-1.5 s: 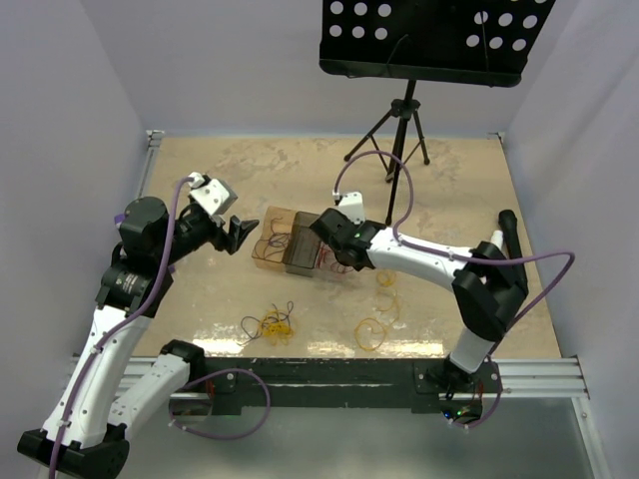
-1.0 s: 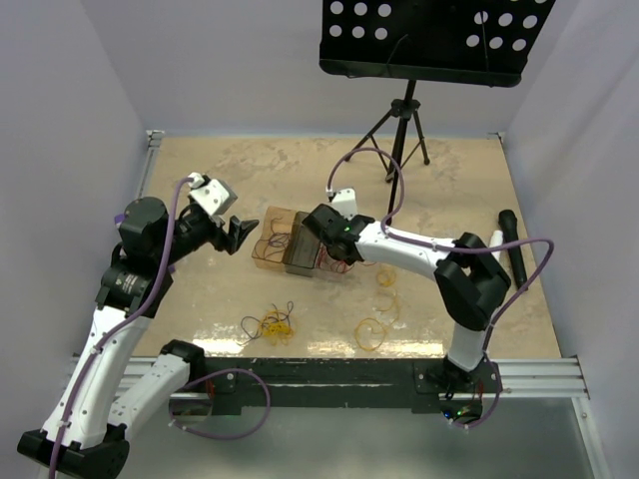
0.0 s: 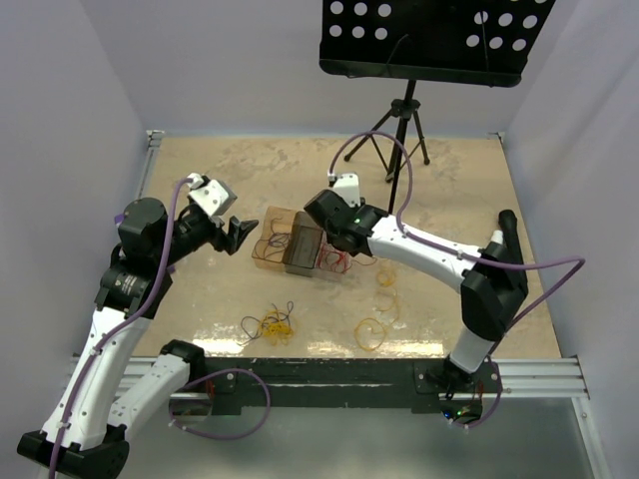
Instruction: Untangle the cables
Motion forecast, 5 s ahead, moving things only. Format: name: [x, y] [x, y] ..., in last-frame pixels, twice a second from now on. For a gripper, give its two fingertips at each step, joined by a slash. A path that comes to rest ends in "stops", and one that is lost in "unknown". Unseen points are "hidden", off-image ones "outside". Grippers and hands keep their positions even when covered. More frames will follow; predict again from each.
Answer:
coiled dark purple cable: [273, 242] [273, 242] [273, 242] [273, 243] [281, 252] [281, 252] [280, 251] [276, 251] stops
robot's left gripper: [236, 197]/[257, 220] [233, 195]/[255, 217] [225, 189]/[250, 206] [224, 188]/[250, 206] [223, 188]/[249, 206] [222, 188]/[248, 205] [221, 187]/[248, 205] [222, 187]/[248, 205] [225, 188]/[251, 206] [231, 189]/[256, 207] [231, 189]/[256, 208]
robot's right gripper: [340, 231]/[356, 230] [312, 243]/[331, 239] [308, 234]/[324, 232] [319, 234]/[323, 234] [326, 236]/[330, 235] [336, 239]/[336, 239] [334, 246]/[334, 246] [326, 247]/[341, 246] [327, 235]/[344, 234] [362, 264]/[381, 263] [349, 269]/[367, 276]

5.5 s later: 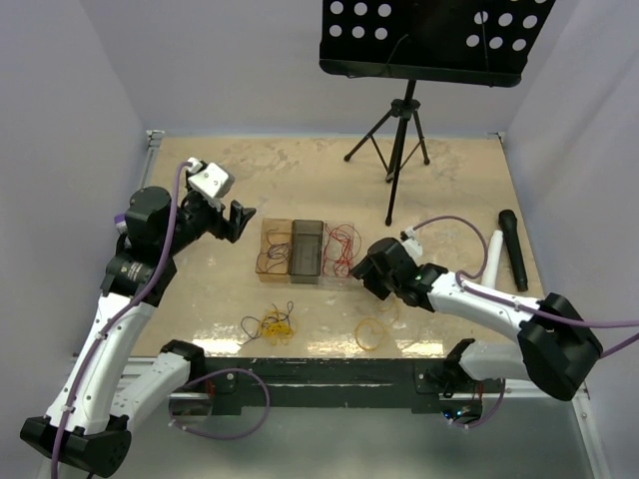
yellow cable: [378, 311] [378, 311] [378, 311] [378, 311] [378, 311] [378, 311] [378, 311] [378, 311] [378, 311] [378, 311] [376, 243]
robot's left gripper: [229, 188]/[254, 208] [227, 188]/[253, 209] [227, 188]/[253, 209] [227, 188]/[253, 209] [227, 188]/[253, 209] [227, 188]/[253, 208] [227, 188]/[253, 208] [227, 188]/[253, 208] [229, 188]/[254, 209] [233, 194]/[257, 216] [256, 210]/[274, 238]
robot's right gripper: [351, 272]/[364, 283] [355, 262]/[365, 274] [367, 252]/[380, 270] [371, 258]/[378, 267] [371, 254]/[371, 254] [368, 227]/[368, 227] [345, 237]/[345, 237] [346, 235]/[357, 238] [380, 270]/[399, 281] [390, 283]/[390, 283] [388, 212]/[388, 212]

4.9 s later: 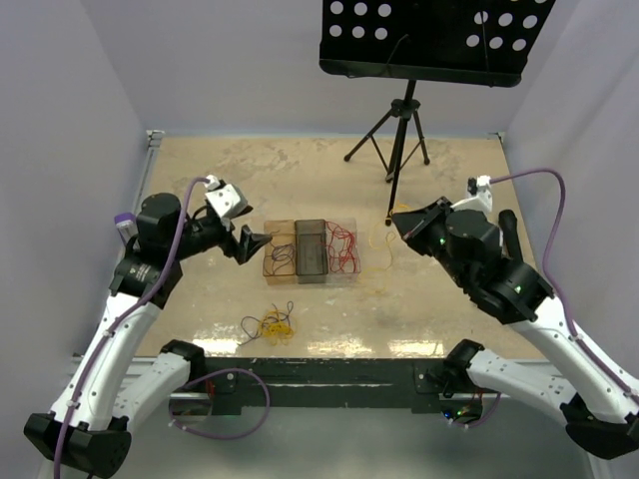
yellow cable: [381, 247] [340, 208] [310, 217] [310, 228] [311, 242] [309, 251] stops
robot's left gripper: [252, 209]/[271, 236] [265, 211]/[281, 242] [250, 213]/[273, 239] [244, 213]/[269, 238] [242, 212]/[267, 237] [238, 209]/[264, 233] [236, 208]/[263, 231] [236, 211]/[263, 236] [237, 224]/[259, 254] [235, 233]/[254, 260] [239, 241]/[256, 268]
robot's right gripper: [392, 216]/[392, 216] [353, 154]/[353, 154] [316, 157]/[316, 157] [308, 167]/[308, 167] [309, 186]/[309, 186] [303, 224]/[303, 224] [305, 248]/[305, 248] [305, 258]/[314, 258] [294, 230]/[317, 231] [286, 332]/[300, 324] [275, 322]/[278, 321]

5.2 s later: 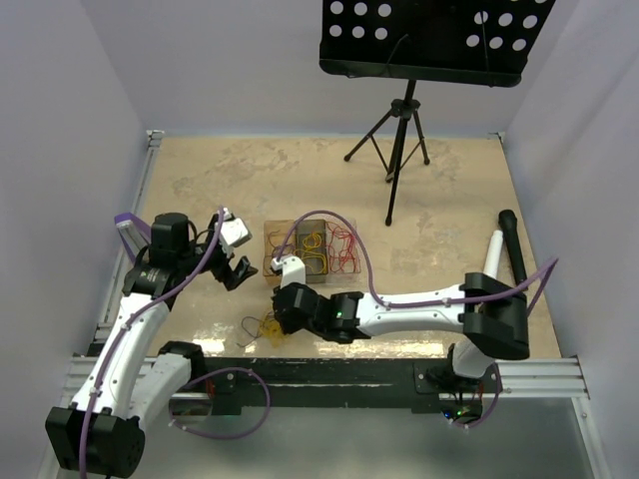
long knotted yellow cable: [275, 326] [268, 300] [265, 294] [261, 280] [282, 243] [343, 200] [376, 195] [346, 244] [283, 319] [280, 323] [279, 321]
dark purple cable: [266, 322] [256, 309] [256, 296] [261, 287] [276, 253] [284, 243] [283, 247] [270, 261] [251, 279] stops
robot's left gripper: [241, 242]/[257, 269] [255, 244]/[266, 279] [266, 255]/[270, 291] [267, 262]/[271, 283] [268, 264]/[270, 273] [264, 261]/[264, 263] [245, 265]/[246, 267] [230, 289]/[231, 291] [241, 252]/[244, 265] [234, 250]/[242, 267] [246, 236]/[256, 254]
robot's right gripper: [277, 315]/[277, 315] [273, 289]/[273, 289] [258, 279]/[258, 279] [252, 252]/[252, 252] [293, 201]/[293, 201] [420, 139]/[420, 139] [515, 111]/[515, 111] [588, 94]/[588, 94] [319, 233]/[334, 230] [281, 275]/[298, 268] [288, 274]/[304, 269]

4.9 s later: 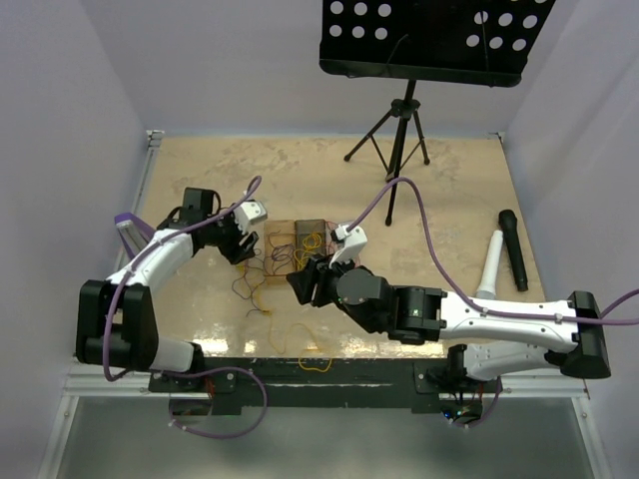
long knotted yellow cable: [279, 321] [279, 321] [279, 321] [275, 311] [271, 299] [273, 307] [273, 313] [270, 312] [268, 318] stops
dark purple cable: [249, 281] [248, 281] [248, 281] [245, 256] [242, 244] [246, 249] [246, 246] [241, 233] [237, 235] [236, 239] [236, 242]
robot's left gripper: [244, 237]/[255, 254] [248, 240]/[256, 253] [257, 253]/[258, 255] [248, 214]/[248, 214] [243, 207]/[243, 207] [250, 214]/[250, 214] [251, 212]/[251, 212] [235, 162]/[235, 162] [220, 147]/[220, 147] [229, 160]/[229, 160] [232, 172]/[232, 172]
robot's right gripper: [288, 275]/[304, 270] [295, 269]/[308, 265] [304, 264]/[314, 262] [308, 261]/[318, 260] [271, 269]/[290, 260] [230, 251]/[251, 241] [223, 249]/[235, 244] [255, 294]/[269, 290] [264, 294]/[283, 288] [265, 282]/[286, 273] [260, 275]/[280, 266]

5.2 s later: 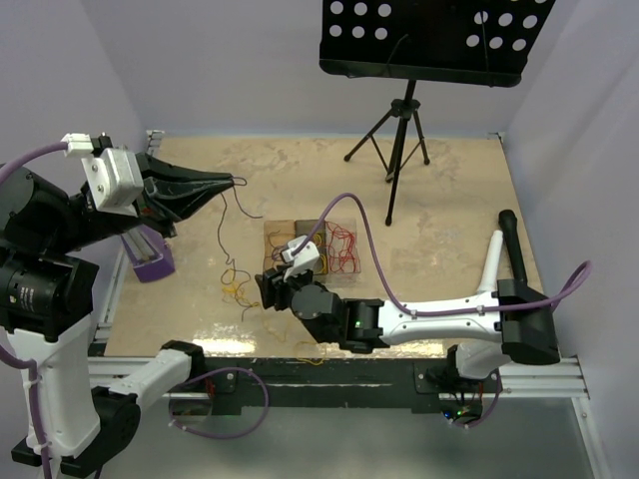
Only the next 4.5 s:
long knotted yellow cable: [267, 317] [267, 317] [268, 318] [268, 317] [280, 299] [283, 295] [282, 297] [284, 293] [286, 288] [300, 272]
dark purple cable: [236, 243] [238, 245] [239, 250] [239, 256] [245, 261] [258, 282] [268, 294] [270, 291] [274, 291] [294, 265]
robot's left gripper: [233, 174]/[233, 174] [233, 177]/[233, 177] [233, 183]/[233, 183] [229, 194]/[229, 194] [230, 211]/[230, 211] [242, 218]/[260, 260] [244, 227]/[260, 271] [260, 245]/[263, 267] [262, 257]/[262, 257] [255, 257]/[255, 257]
robot's right gripper: [256, 276]/[275, 266] [250, 277]/[269, 266] [245, 280]/[265, 266] [242, 276]/[259, 266] [265, 252]/[265, 252] [270, 245]/[270, 245] [266, 245]/[266, 245] [263, 250]/[263, 250] [262, 244]/[262, 244] [294, 228]/[294, 228]

